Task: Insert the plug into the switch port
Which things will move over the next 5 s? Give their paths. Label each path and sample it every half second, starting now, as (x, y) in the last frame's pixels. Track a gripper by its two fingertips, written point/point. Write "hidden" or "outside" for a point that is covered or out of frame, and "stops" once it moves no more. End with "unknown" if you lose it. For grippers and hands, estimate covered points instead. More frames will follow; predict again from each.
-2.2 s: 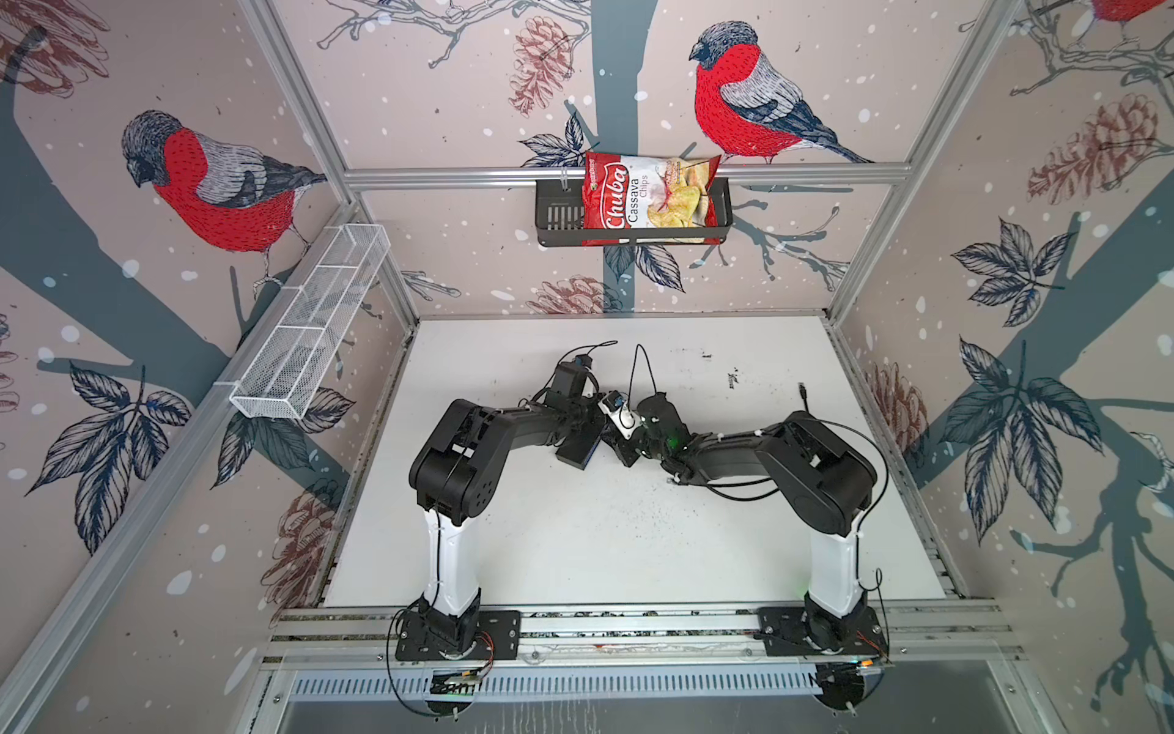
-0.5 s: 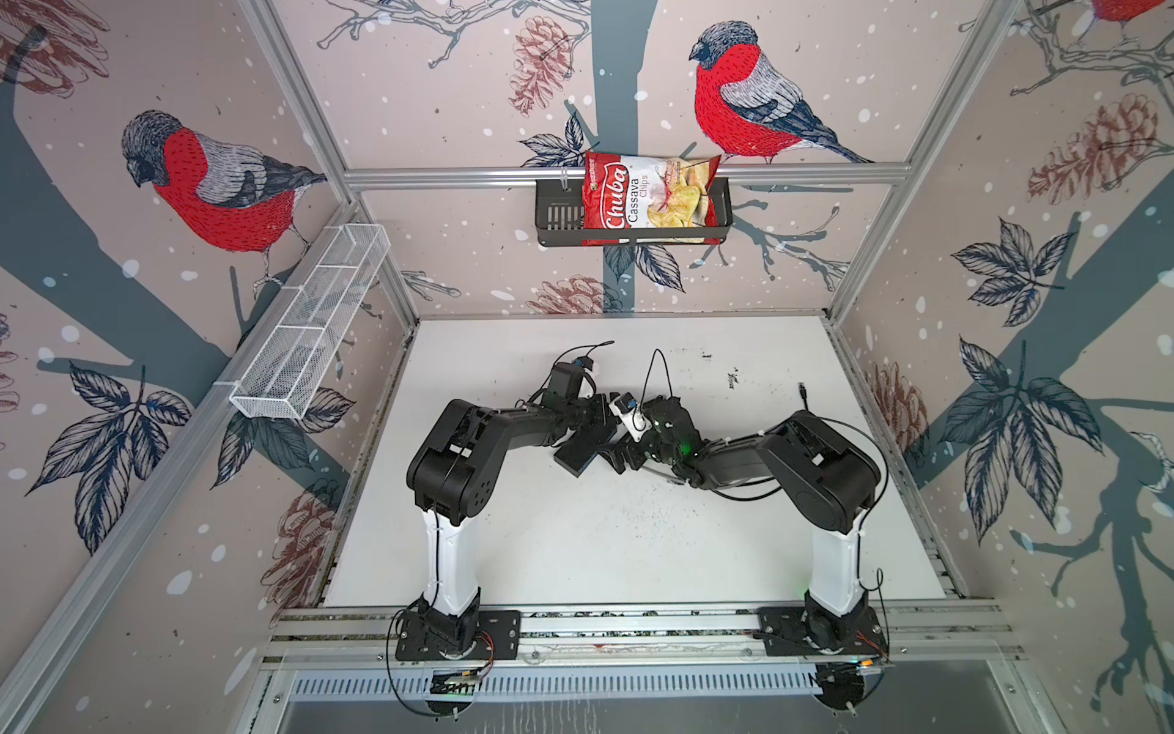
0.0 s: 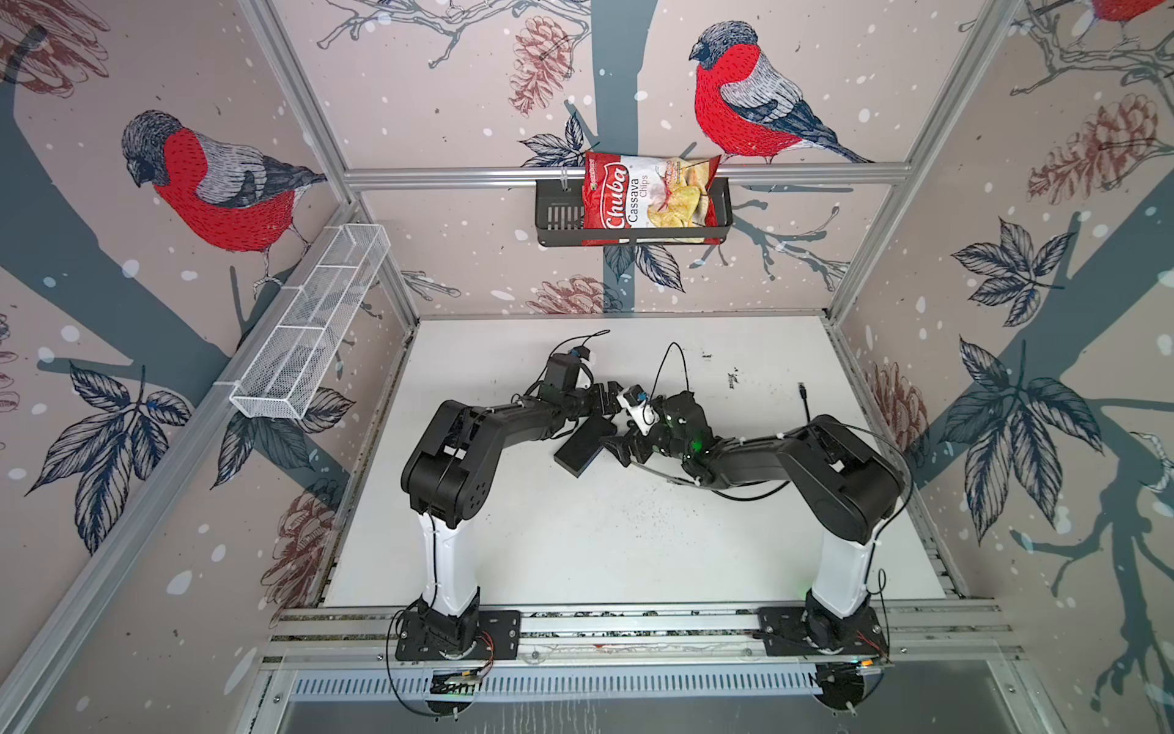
grey ethernet cable: (704, 477) (704, 477) (704, 477) (704, 477) (704, 477) (704, 477) (706, 461) (708, 440) stops
robot's left gripper: (596, 398)/(627, 394) (582, 387)/(616, 385) (598, 403)/(635, 410) (597, 407)/(634, 413) (594, 412)/(631, 419) (581, 415)/(619, 418) (569, 415)/(607, 417) (572, 416)/(610, 418) (581, 415)/(618, 419) stops
robot's right gripper: (601, 441)/(626, 413) (624, 417)/(656, 395) (668, 408)/(703, 403) (668, 420)/(693, 416) (658, 447)/(680, 439) (626, 486)/(645, 475) (633, 462)/(655, 452) (655, 465)/(676, 455) (669, 484)/(689, 477) (661, 480)/(677, 474) (661, 441)/(678, 428)

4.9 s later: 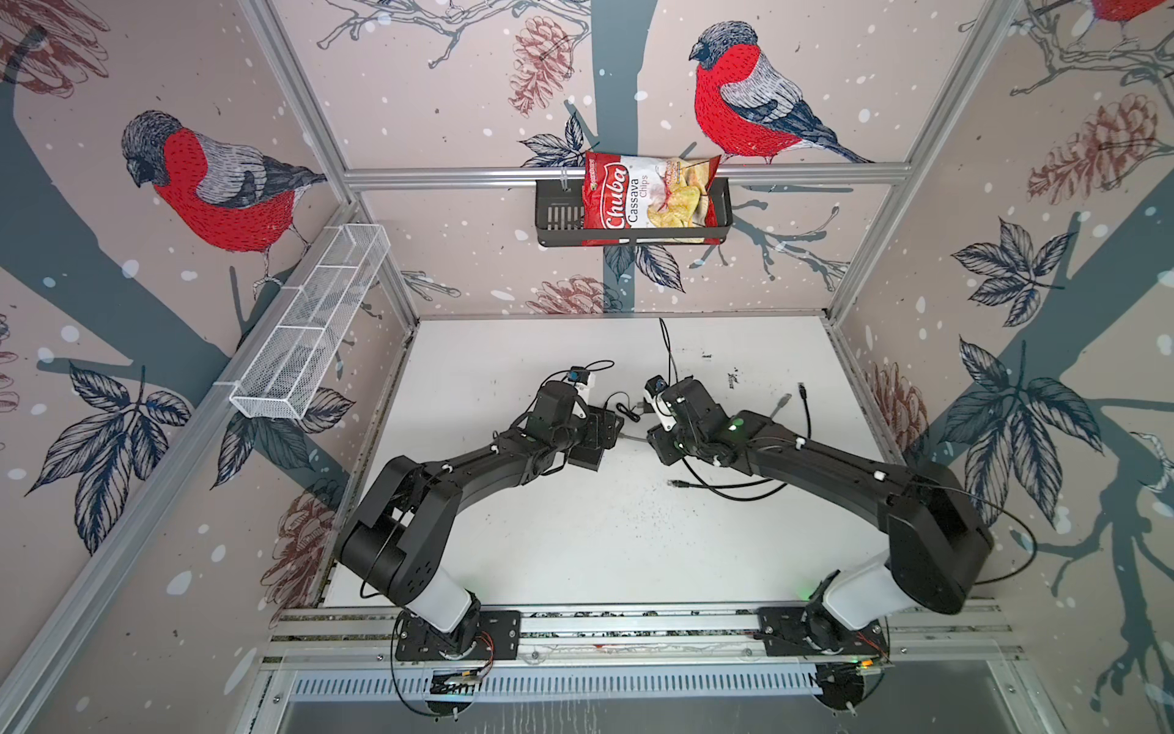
black ethernet cable: (772, 473) (772, 473) (772, 473) (772, 473) (770, 473) (752, 471) (744, 470) stops
robot's left gripper: (586, 414)/(622, 420) (586, 415)/(622, 422) (588, 417)/(623, 424) (590, 418)/(625, 426) (590, 420)/(624, 429) (597, 413)/(630, 423) (603, 414)/(627, 411) (612, 420)/(627, 417) stops
robot's right gripper: (651, 439)/(669, 428) (693, 459)/(701, 444) (693, 495)/(698, 480) (690, 492)/(693, 481) (684, 480)/(685, 478) (646, 443)/(646, 440) (632, 436)/(633, 433) (628, 430)/(629, 427) (626, 431)/(626, 428) (627, 431)/(628, 428) (627, 426)/(652, 390)

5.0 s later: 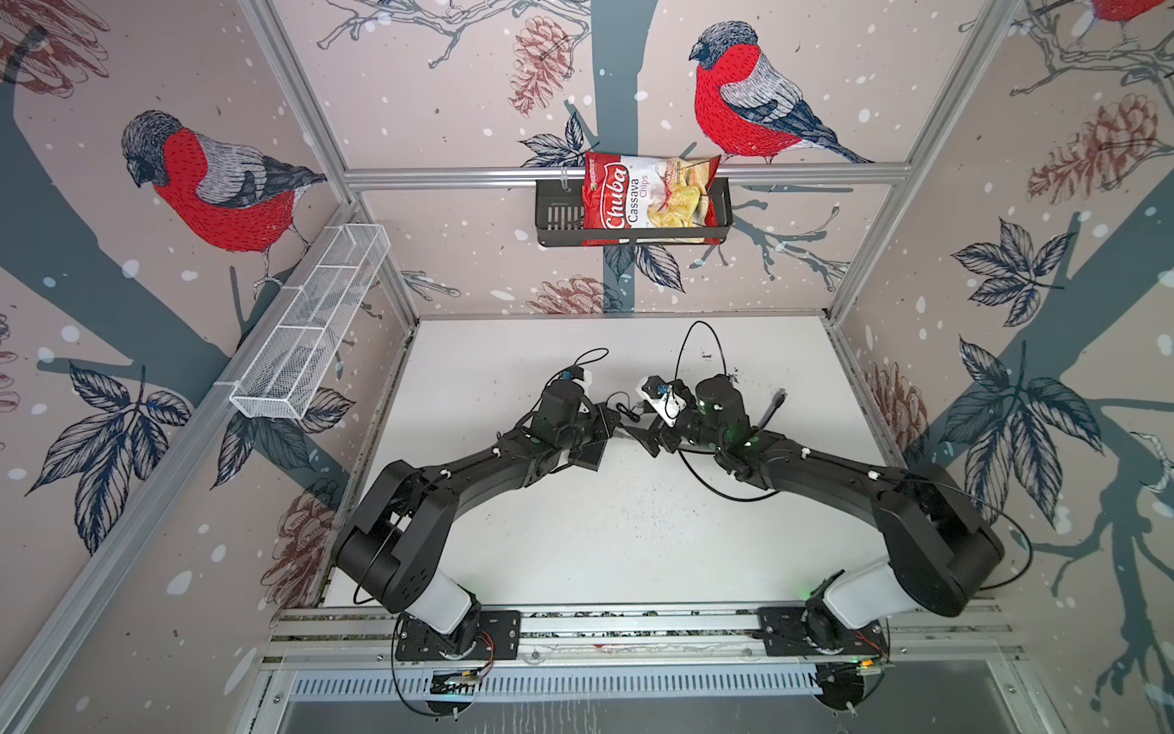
black ethernet cable: (736, 468) (723, 459) (708, 442) (707, 441) (707, 441) (706, 440) (708, 442) (711, 448) (715, 457) (720, 463) (721, 464)
robot's left gripper: (614, 416)/(619, 415) (614, 413)/(619, 412) (614, 412)/(618, 410) (615, 411)/(619, 409) (616, 409)/(620, 407) (617, 408)/(621, 406) (612, 412)/(628, 404) (601, 398)/(614, 391) (607, 413)/(620, 407) (616, 419)/(626, 415) (618, 418)/(624, 416)
robot's right gripper: (627, 426)/(652, 390) (629, 412)/(665, 385) (623, 434)/(648, 405) (617, 427)/(634, 408) (619, 422)/(629, 411) (623, 416)/(623, 415) (623, 416)/(625, 413) (626, 430)/(628, 427) stops

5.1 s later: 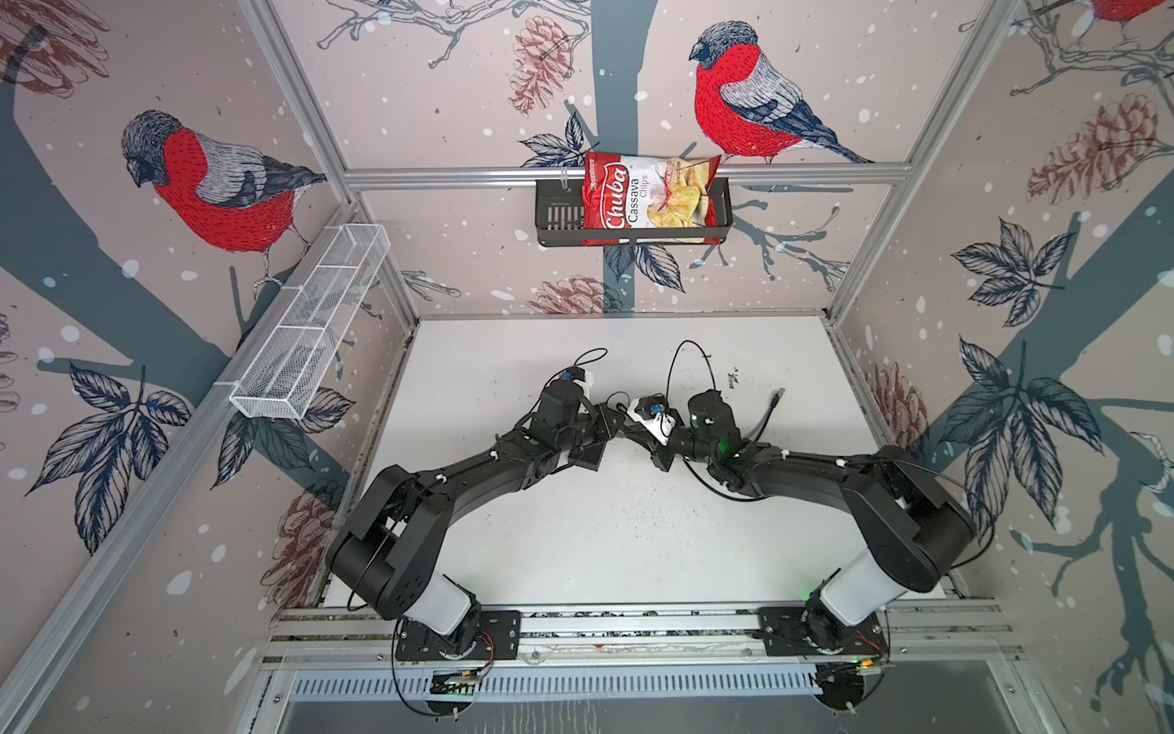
robot's left gripper: (619, 417)/(623, 416) (618, 416)/(622, 415) (616, 416)/(620, 414) (617, 416)/(621, 414) (617, 417)/(621, 415) (617, 417)/(621, 415) (617, 417)/(620, 415) (615, 416)/(618, 414) (610, 419)/(627, 410) (576, 405)/(609, 388) (558, 416)/(592, 402)
robot's right gripper: (626, 434)/(628, 431) (629, 440)/(635, 430) (624, 438)/(635, 424) (620, 433)/(632, 420) (619, 433)/(627, 423) (617, 430)/(623, 424) (615, 430)/(622, 423) (616, 426)/(618, 424) (614, 429)/(617, 426) (626, 438)/(628, 434) (626, 466)/(627, 462)

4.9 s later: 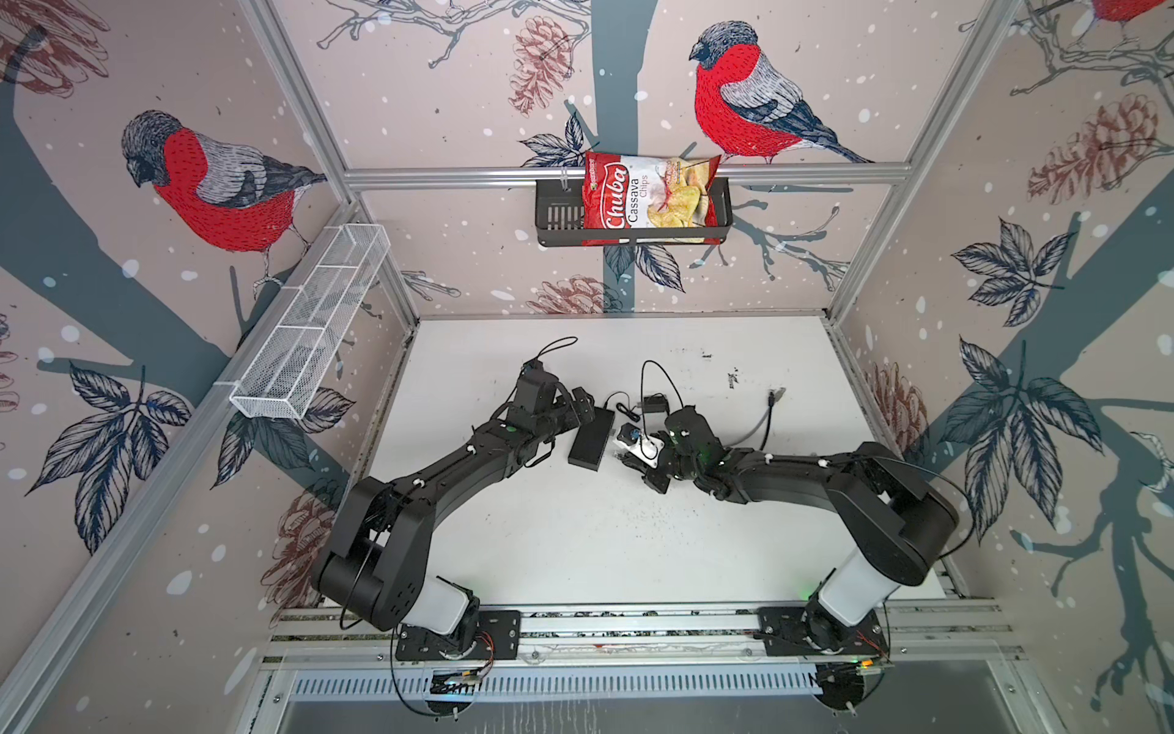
robot's left gripper: (557, 413)/(591, 398) (569, 416)/(601, 404) (572, 418)/(603, 407) (599, 422)/(628, 417) (618, 430)/(632, 426) (629, 426)/(632, 425) stops
robot's right gripper: (625, 461)/(627, 458) (623, 461)/(624, 458) (625, 457)/(626, 455) (626, 446)/(627, 444) (630, 441)/(631, 438) (630, 438)/(632, 436) (639, 444)/(644, 436) (638, 448)/(644, 439) (630, 446)/(636, 436) stops

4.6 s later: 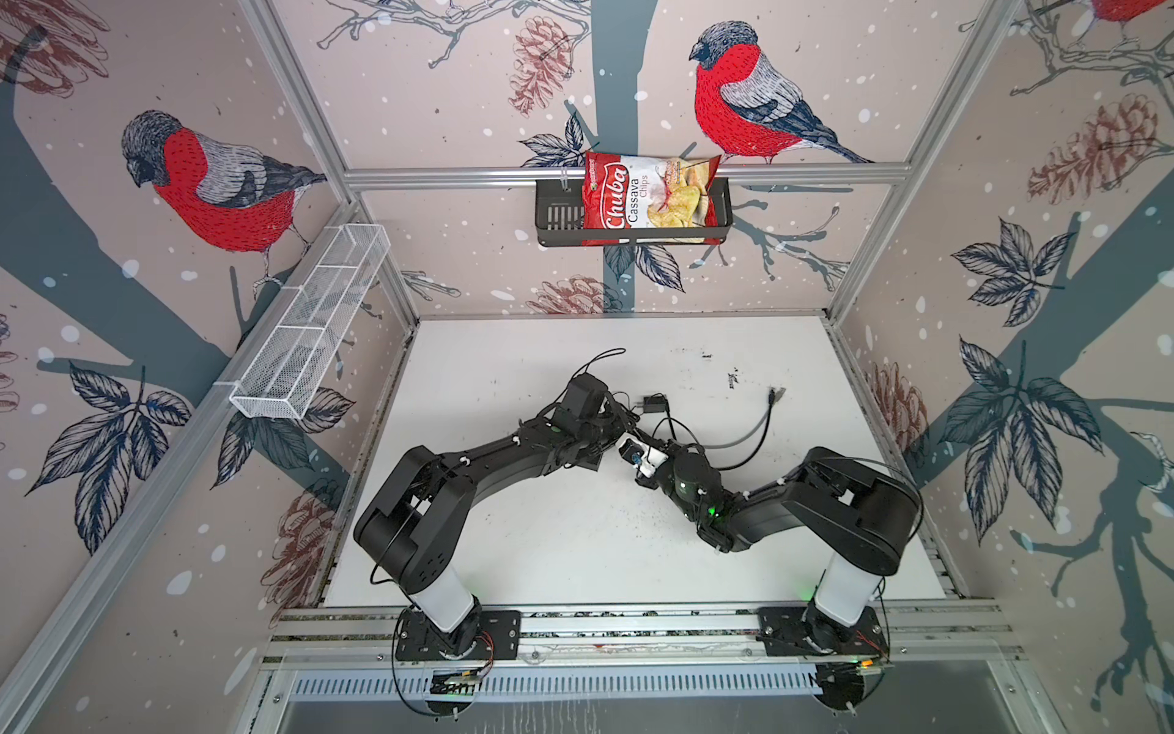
black ethernet cable: (710, 453) (710, 453) (710, 453) (711, 453) (723, 462) (732, 469) stops
robot's left gripper: (630, 425)/(634, 423) (630, 426)/(634, 423) (632, 425)/(635, 422) (610, 429)/(641, 408) (570, 408)/(603, 392) (566, 418)/(598, 404) (562, 419)/(590, 403) (572, 420)/(590, 406) (576, 419)/(584, 413) (583, 411)/(588, 408) (583, 410)/(587, 407)
robot's right gripper: (631, 437)/(637, 430) (632, 437)/(636, 432) (633, 435)/(637, 431) (633, 432)/(637, 427) (625, 448)/(627, 443) (624, 453)/(626, 448) (621, 452)/(623, 448) stops

